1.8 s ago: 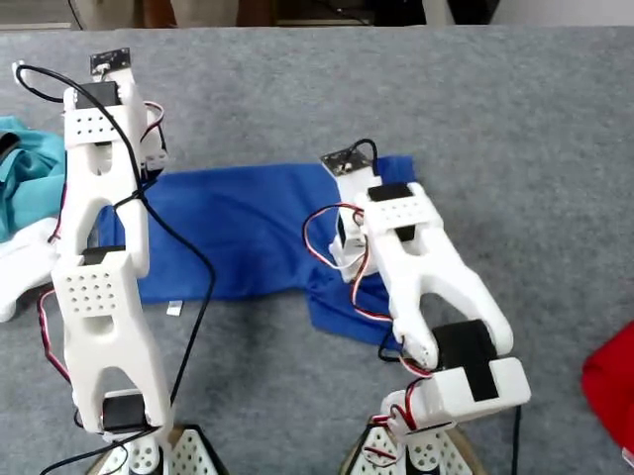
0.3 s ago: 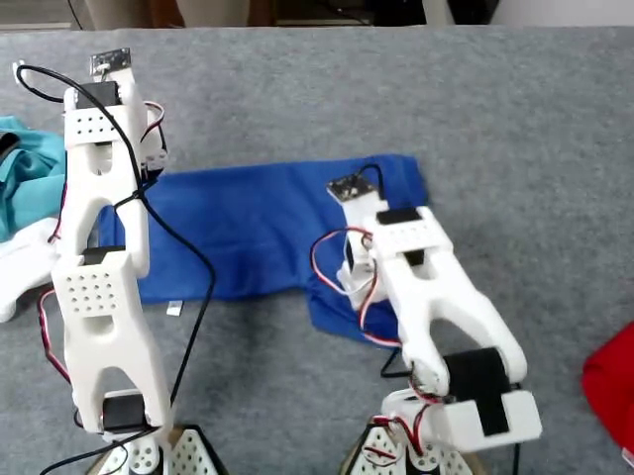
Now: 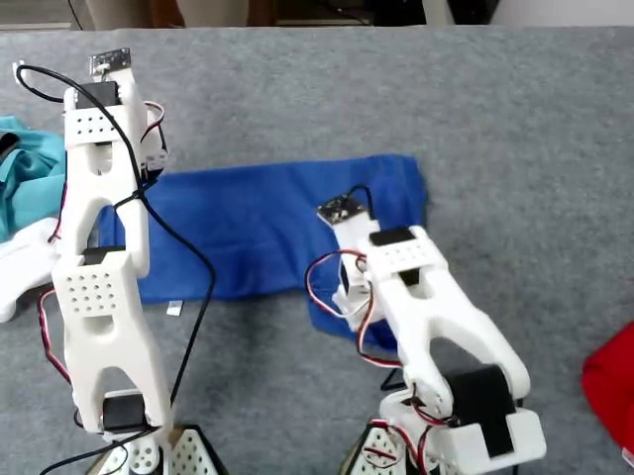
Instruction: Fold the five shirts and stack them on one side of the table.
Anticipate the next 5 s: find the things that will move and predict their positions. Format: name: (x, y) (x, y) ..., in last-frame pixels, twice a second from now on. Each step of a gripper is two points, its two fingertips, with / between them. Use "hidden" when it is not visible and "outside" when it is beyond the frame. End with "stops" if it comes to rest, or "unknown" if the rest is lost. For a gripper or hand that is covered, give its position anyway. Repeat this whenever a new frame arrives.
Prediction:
blue shirt: (277, 239) (277, 239) (277, 239) (277, 239) (277, 239) (277, 239) (277, 239) (288, 228) stops
left gripper: (149, 185)/(139, 187) (149, 185)/(139, 187) (149, 185)/(139, 187) (149, 185)/(139, 187) (149, 185)/(139, 187) (148, 185)/(138, 187) (144, 184)/(134, 186) (156, 193)/(146, 195) (158, 197)/(149, 199) (136, 191)/(126, 193) (128, 190)/(118, 192)
right gripper: (357, 308)/(367, 305) (342, 329)/(353, 324) (355, 323)/(367, 317) (347, 318)/(358, 312) (341, 315)/(352, 310) (366, 267)/(376, 262) (390, 199)/(400, 196) (396, 170)/(406, 167) (382, 158)/(392, 155) (406, 155)/(416, 153) (388, 200)/(398, 197)

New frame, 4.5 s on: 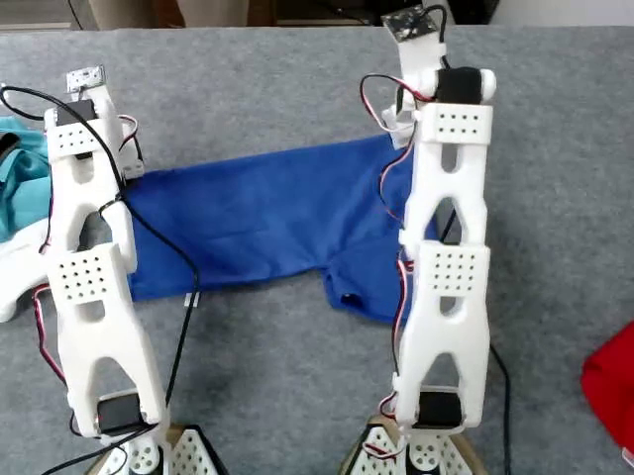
left gripper: (136, 191)/(126, 193) (128, 190)/(118, 192) (120, 188)/(110, 191) (114, 187)/(104, 190) stops
right gripper: (406, 155)/(416, 153) (388, 200)/(398, 197) (371, 245)/(380, 241) (353, 282)/(362, 276) (336, 284)/(346, 278) (357, 302)/(372, 298) (374, 317)/(393, 314) (374, 317)/(396, 315) (373, 317)/(399, 316) (374, 313)/(396, 313) (380, 291)/(391, 290)

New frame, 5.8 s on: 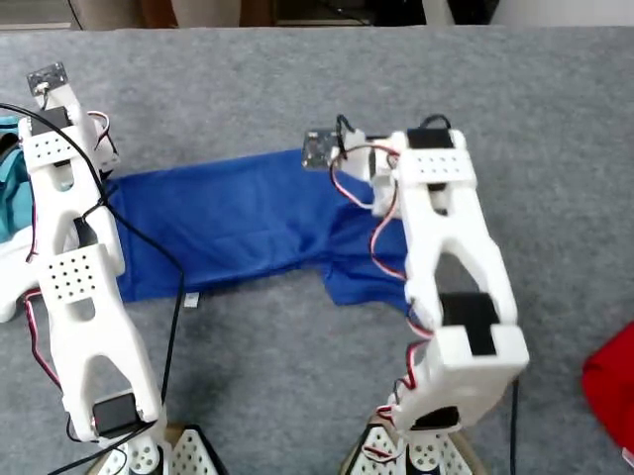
blue shirt: (284, 220) (284, 220) (284, 220) (284, 220) (284, 220) (284, 220) (284, 223) (283, 229) (282, 230) (272, 223) (270, 221)
right gripper: (381, 210)/(391, 210) (364, 203)/(376, 202) (368, 226)/(387, 225) (375, 273)/(400, 272) (378, 312)/(407, 311) (376, 307)/(405, 306) (378, 301)/(399, 300) (381, 300)/(391, 299) (383, 290)/(393, 289) (374, 235)/(384, 234) (364, 216)/(373, 215)

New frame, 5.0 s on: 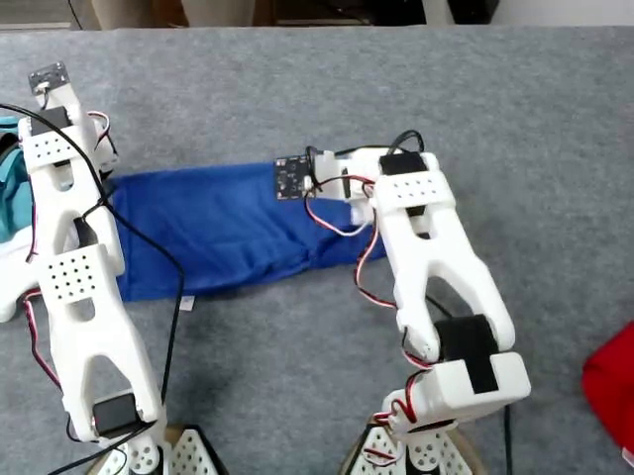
left gripper: (114, 189)/(104, 192) (114, 189)/(104, 192) (116, 191)/(105, 193) (116, 191)/(105, 193) (114, 191)/(103, 193) (111, 191)/(100, 194) (108, 191)/(96, 195) (119, 204)/(93, 208) (136, 232)/(107, 232) (152, 248)/(116, 243) (145, 244)/(130, 244)
right gripper: (364, 216)/(373, 215) (367, 212)/(378, 212) (326, 231)/(340, 233) (316, 219)/(330, 221) (339, 203)/(352, 204) (383, 185)/(396, 182) (428, 166)/(440, 160) (447, 158)/(459, 153) (458, 153)/(470, 149) stops

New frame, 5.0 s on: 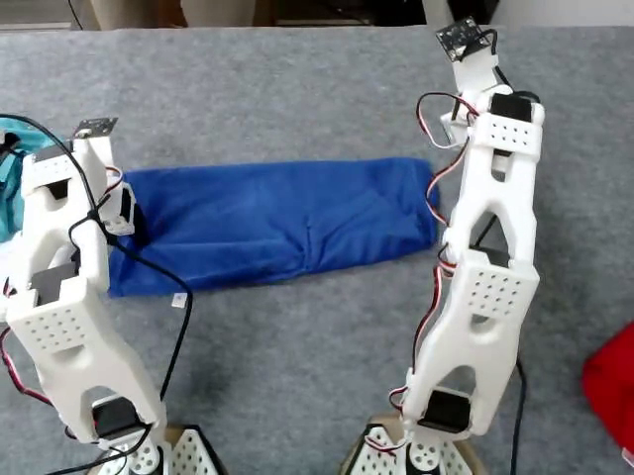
blue shirt: (269, 221) (280, 216) (325, 211) (337, 210) (348, 209) (355, 207) (360, 206) (362, 209) stops
left gripper: (145, 244)/(130, 244) (158, 203)/(151, 205) (245, 161)/(237, 161) (280, 159)/(272, 159) (316, 156)/(308, 156) (351, 173)/(343, 172) (385, 195)/(377, 193) (397, 207)/(384, 204) (375, 182)/(347, 178) (280, 139)/(258, 140) (282, 148)/(265, 151)
right gripper: (457, 155)/(469, 151) (467, 154)/(478, 151) (531, 143)/(543, 142) (536, 146)/(548, 144) (541, 149)/(553, 147) (542, 149)/(554, 147) (542, 149)/(554, 147) (543, 150)/(555, 148) (542, 148)/(554, 146) (466, 144)/(478, 139) (421, 160)/(433, 154)

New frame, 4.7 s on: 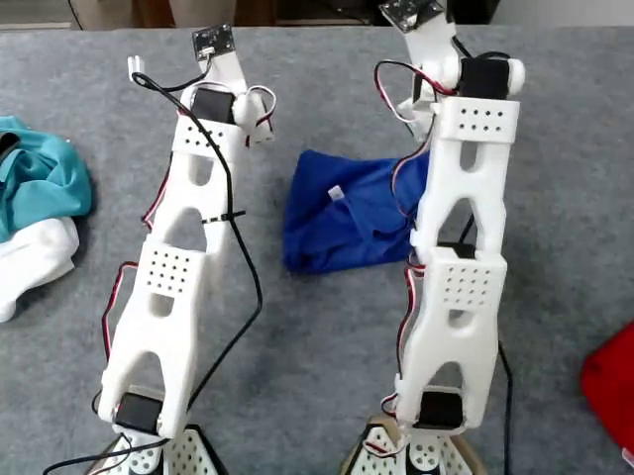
left gripper: (262, 141)/(242, 143) (296, 153)/(280, 156) (316, 169)/(306, 171) (318, 180)/(309, 182) (299, 171)/(290, 173) (229, 131)/(219, 134) (161, 133)/(152, 137) (114, 186)/(105, 190) (125, 184)/(116, 190) (128, 183)/(119, 189) (130, 182)/(121, 188)
right gripper: (422, 144)/(434, 139) (421, 170)/(432, 164) (426, 180)/(436, 175) (440, 174)/(450, 169) (440, 174)/(450, 169) (444, 167)/(454, 161) (422, 186)/(432, 182) (371, 235)/(382, 237) (361, 245)/(372, 247) (365, 246)/(376, 248) (372, 244)/(383, 246)

